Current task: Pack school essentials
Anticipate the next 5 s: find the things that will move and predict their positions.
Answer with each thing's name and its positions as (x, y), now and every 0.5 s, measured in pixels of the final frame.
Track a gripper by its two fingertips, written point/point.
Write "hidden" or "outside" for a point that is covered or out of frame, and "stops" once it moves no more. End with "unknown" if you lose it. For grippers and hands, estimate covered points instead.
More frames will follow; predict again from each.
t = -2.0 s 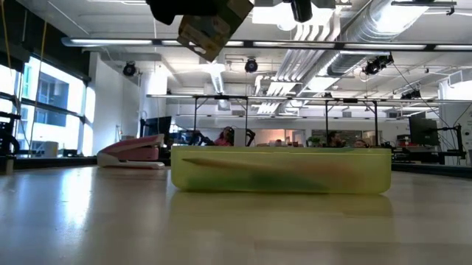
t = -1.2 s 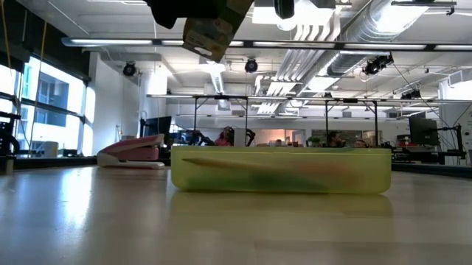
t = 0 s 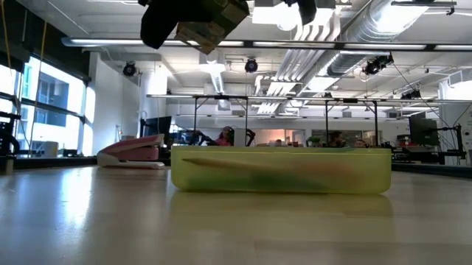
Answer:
yellow and green crayon box: (214, 19) (214, 18) (215, 18) (216, 15) (217, 12) (218, 10) (219, 8) (221, 6) (237, 4) (289, 15) (320, 51)
robot's left gripper: outside/(212, 6) outside/(213, 5) outside/(213, 5) outside outside outside outside/(220, 3) outside/(219, 5) outside/(211, 3) outside (220, 30)/(226, 27)
robot's right gripper: outside outside/(230, 10) outside/(229, 1) outside/(230, 8) outside/(229, 10) outside/(229, 8) outside/(228, 7) outside/(228, 5) outside (289, 3)/(293, 10) (332, 49)/(335, 54)

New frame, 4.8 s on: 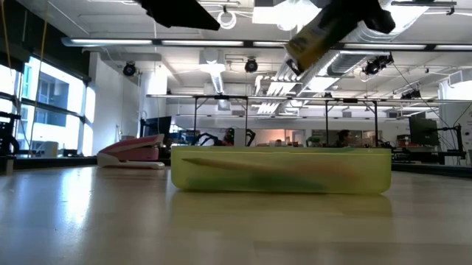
yellow and green crayon box: (322, 36) (318, 74) (296, 79) (287, 98) (277, 116) (275, 124) (281, 149) (283, 157) stops
robot's left gripper: (211, 9)/(219, 14) (225, 37)/(229, 31) (226, 40)/(230, 36) (226, 40)/(230, 36) (226, 40)/(230, 36) (226, 40)/(230, 36) (228, 39)/(231, 33) (226, 16)/(228, 1) (216, 42)/(218, 31) (198, 112)/(204, 105) (211, 128)/(217, 126)
robot's right gripper: (321, 27)/(325, 32) (320, 62)/(324, 69) (305, 70)/(309, 80) (274, 91)/(278, 101) (270, 108)/(279, 121) (280, 95)/(296, 117) (308, 79)/(323, 98) (307, 33)/(314, 52) (309, 36)/(316, 49) (325, 44)/(330, 61) (315, 13)/(317, 37)

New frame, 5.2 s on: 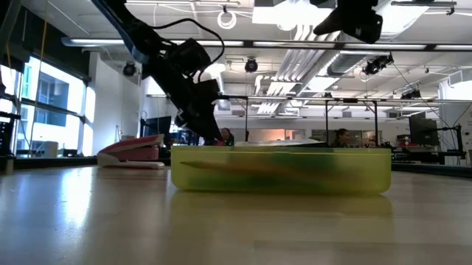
yellow and green crayon box: (283, 157) (283, 157) (294, 156) (306, 155) (315, 150) (326, 149) (345, 160) (361, 161) (376, 162) (385, 163) (379, 162)
translucent yellow-green pencil case: (281, 169) (281, 169) (294, 170) (309, 172) (322, 169) (337, 166) (349, 172) (354, 173) (359, 174) (365, 174) (358, 173)
robot's left gripper: (212, 133)/(218, 131) (209, 154)/(215, 153) (212, 159)/(218, 158) (217, 160)/(223, 158) (217, 163)/(222, 160) (214, 160)/(219, 158) (219, 156)/(223, 152) (226, 150)/(229, 144) (225, 150)/(228, 145) (227, 147)/(229, 138) (237, 128)/(238, 118)
robot's right gripper: (315, 6)/(317, 32) (362, 25)/(364, 58) (403, 70)/(406, 102) (370, 135)/(385, 163) (361, 151)/(382, 172) (388, 161)/(409, 182) (420, 174)/(440, 192) (450, 184)/(468, 201) outside outside (459, 174)/outside

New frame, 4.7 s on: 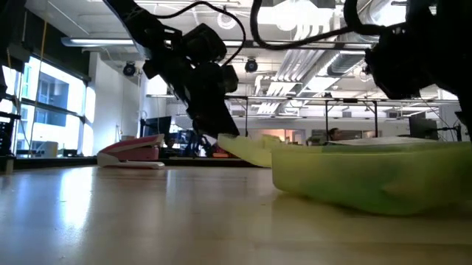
yellow and green crayon box: (391, 162) (369, 163) (358, 163) (357, 163) (357, 163) (357, 163) (359, 163) (359, 163) (359, 163) (363, 163) (364, 162)
translucent yellow-green pencil case: (370, 172) (348, 173) (337, 172) (335, 172) (335, 172) (336, 172) (341, 172) (342, 172) (342, 172) (353, 171) (355, 169)
robot's left gripper: (235, 136)/(237, 127) (238, 127)/(239, 116) (235, 127)/(236, 116) (205, 152)/(205, 151) (201, 161)/(205, 161) (208, 167)/(216, 169) (214, 165)/(224, 166) (216, 164)/(226, 165) (217, 164)/(226, 164) (226, 158)/(237, 157) (225, 167)/(236, 168)
robot's right gripper: outside (456, 177)/outside (434, 176)/(453, 185) (446, 180)/(464, 187) (416, 119)/(434, 134) (419, 138)/(440, 150) (423, 120)/(442, 134) (426, 124)/(440, 118) (431, 156)/(439, 150) (432, 166)/(435, 164) (432, 165)/(432, 165)

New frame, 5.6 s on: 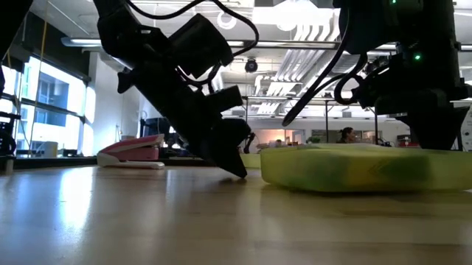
yellow and green crayon box: (364, 160) (373, 163) (383, 164) (388, 164) (388, 164) (388, 164) (385, 164) (379, 164) (374, 164) (379, 164) (385, 165)
translucent yellow-green pencil case: (357, 168) (360, 164) (357, 146) (358, 141) (358, 142) (360, 141) (358, 139) (351, 135) (346, 132) (350, 131) (361, 132)
robot's left gripper: (232, 160)/(244, 166) (240, 143)/(250, 151) (256, 118)/(266, 129) (265, 106)/(273, 120) (265, 106)/(273, 120) (265, 106)/(272, 120) (272, 93)/(279, 108) (295, 68)/(302, 84) (292, 76)/(298, 93) (292, 77)/(297, 94) (305, 70)/(305, 91)
robot's right gripper: (438, 166)/(438, 165) (441, 165)/(441, 165) (441, 165)/(441, 164) (436, 166)/(440, 163) (442, 130)/(447, 125) outside outside (447, 170)/(454, 170) (456, 174)/(458, 173) outside outside

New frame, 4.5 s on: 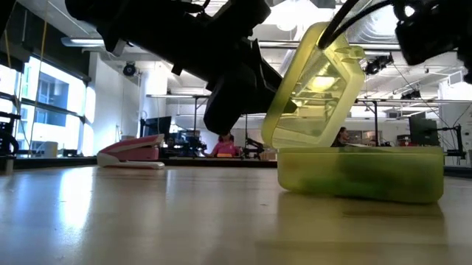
yellow and green crayon box: (379, 164) (385, 165) (386, 165) (386, 165) (386, 165) (386, 165) (376, 163) (362, 163) (348, 163) (337, 163) (337, 163)
translucent yellow-green pencil case: (350, 131) (361, 132) (364, 134) (365, 135) (366, 137) (366, 137) (358, 148) (346, 153) (333, 158) (324, 162) (324, 162)
robot's left gripper: (292, 77)/(297, 94) (305, 70)/(305, 91) (321, 53)/(321, 72) (327, 70)/(326, 81) (319, 90)/(317, 99) (316, 92)/(315, 101) (306, 105)/(305, 115) (297, 113)/(296, 125) (281, 98)/(279, 106) (254, 90)/(241, 99) (246, 130)/(230, 142)
robot's right gripper: outside outside (468, 142)/outside (450, 147)/(462, 150) (455, 87)/(468, 89) (348, 71)/(356, 74) (372, 107)/(381, 109) (375, 143)/(384, 145) (373, 111)/(380, 111) (378, 119)/(384, 116) (369, 129)/(375, 127)

